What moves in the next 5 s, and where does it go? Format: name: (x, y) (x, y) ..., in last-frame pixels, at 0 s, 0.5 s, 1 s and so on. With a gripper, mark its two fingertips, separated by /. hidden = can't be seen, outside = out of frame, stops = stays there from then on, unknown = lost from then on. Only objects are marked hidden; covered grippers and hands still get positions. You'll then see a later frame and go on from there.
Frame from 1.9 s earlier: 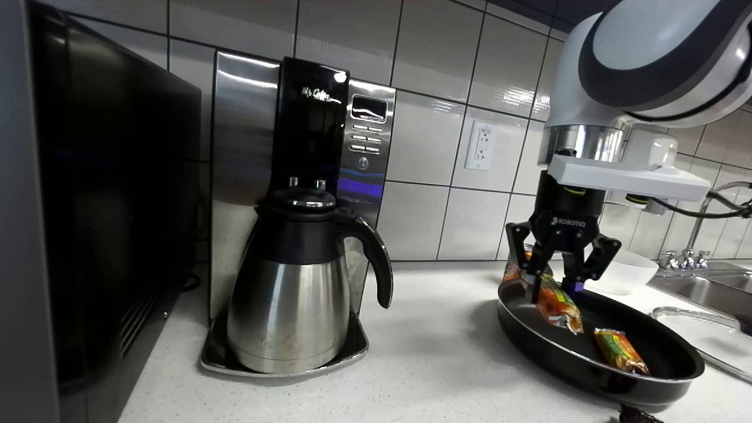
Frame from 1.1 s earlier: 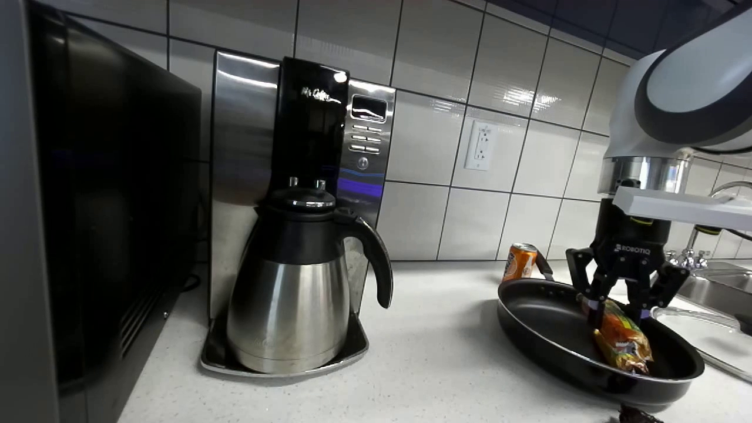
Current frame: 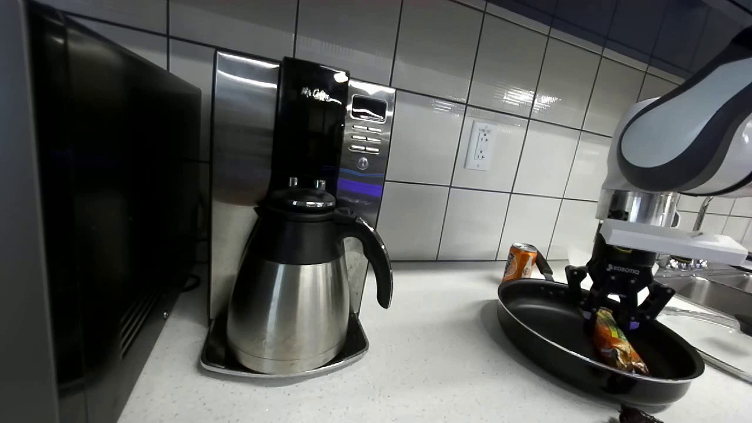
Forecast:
orange snack bar: (610, 333) (591, 335) (580, 337) (575, 336) stops
gripper: (617, 340)/(590, 335) (599, 340)/(573, 335) (594, 340)/(562, 334) (607, 330)/(551, 319) (624, 323)/(563, 312) (642, 312)/(576, 301) (640, 309)/(569, 302) (641, 346)/(554, 334) (661, 396)/(556, 374) outside/(554, 406) outside

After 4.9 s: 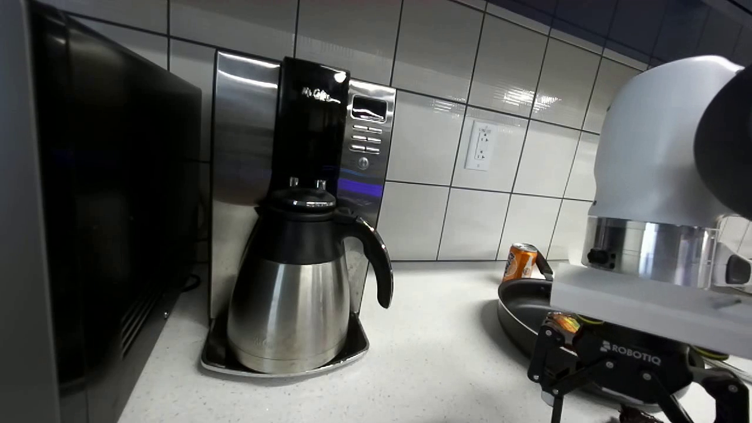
green and white snack bar: hidden hidden hidden (597, 421) (607, 410) (632, 377) (637, 340) (606, 324) (573, 319) (555, 324) (556, 330)
gripper: outside outside outside outside outside/(574, 418) (646, 387)/(606, 371) (644, 346)/(612, 336) (614, 330)/(587, 322) (577, 324)/(554, 318) (558, 330)/(536, 324) (562, 343)/(540, 338)

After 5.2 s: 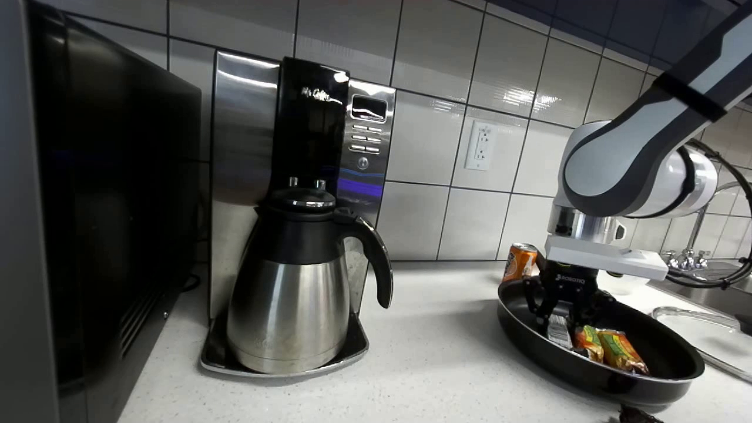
gripper: (565, 343)/(543, 338) (580, 344)/(536, 336) (583, 325)/(527, 315) (597, 315)/(536, 304) (622, 328)/(553, 319) (667, 362)/(592, 360) (731, 405)/(657, 413) (749, 421)/outside outside outside outside

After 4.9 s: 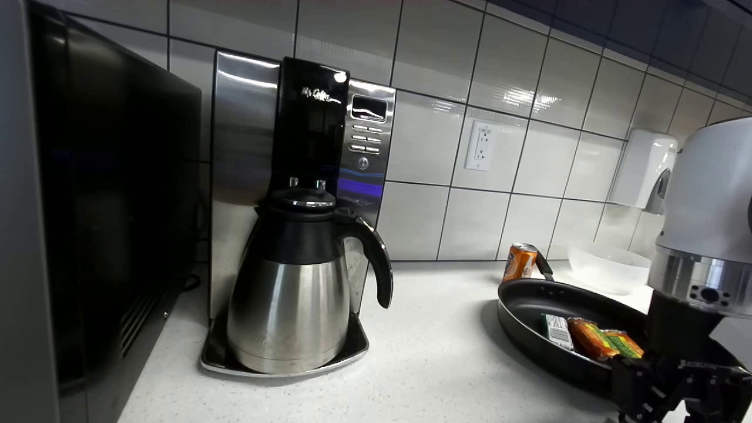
dark brown candy bar: (642, 419) (648, 421) (645, 412) (634, 395) (613, 356) (605, 326) (582, 321) (556, 318) (537, 313) (526, 314) (523, 314)
gripper: outside outside (633, 406)/(620, 406) (610, 377)/(597, 376) (591, 335)/(579, 333) (587, 310)/(576, 308) (570, 308)/(559, 306) (548, 310)/(538, 307) (534, 309)/(523, 305) (527, 316)/(517, 312) (539, 318)/(506, 307)

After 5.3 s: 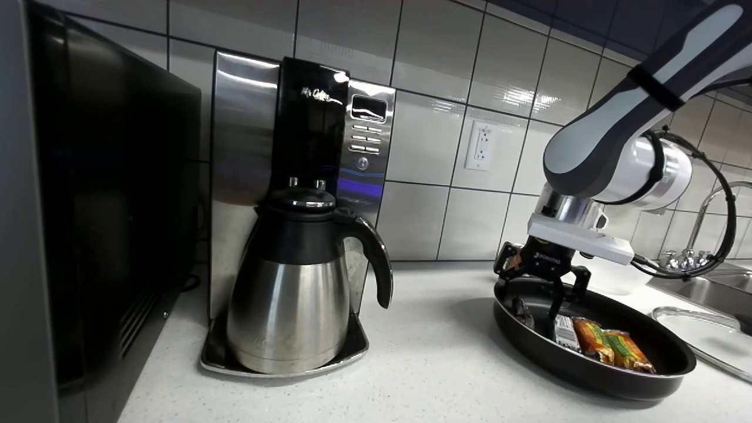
gripper: (548, 316)/(503, 300) (557, 306)/(508, 289) (578, 302)/(525, 284) (625, 307)/(566, 290) (686, 310)/(618, 294) (746, 313)/(670, 296) outside/(715, 302) outside/(744, 304) outside/(744, 304) outside/(740, 305) outside/(735, 301)

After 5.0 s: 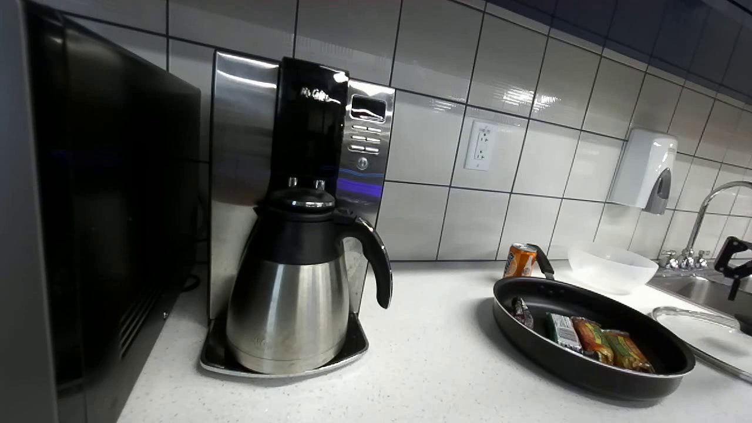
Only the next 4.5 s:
glass pan lid: (721, 342) (721, 342) (721, 342) (721, 342) (721, 342) (721, 342) (721, 337) (720, 330) (715, 317) (710, 309)
gripper: outside/(735, 301) outside/(735, 304) outside/(736, 313) outside/(733, 319) outside/(728, 323) outside/(732, 326) outside/(731, 324) outside/(727, 313) outside/(718, 297) (745, 294)/(702, 284)

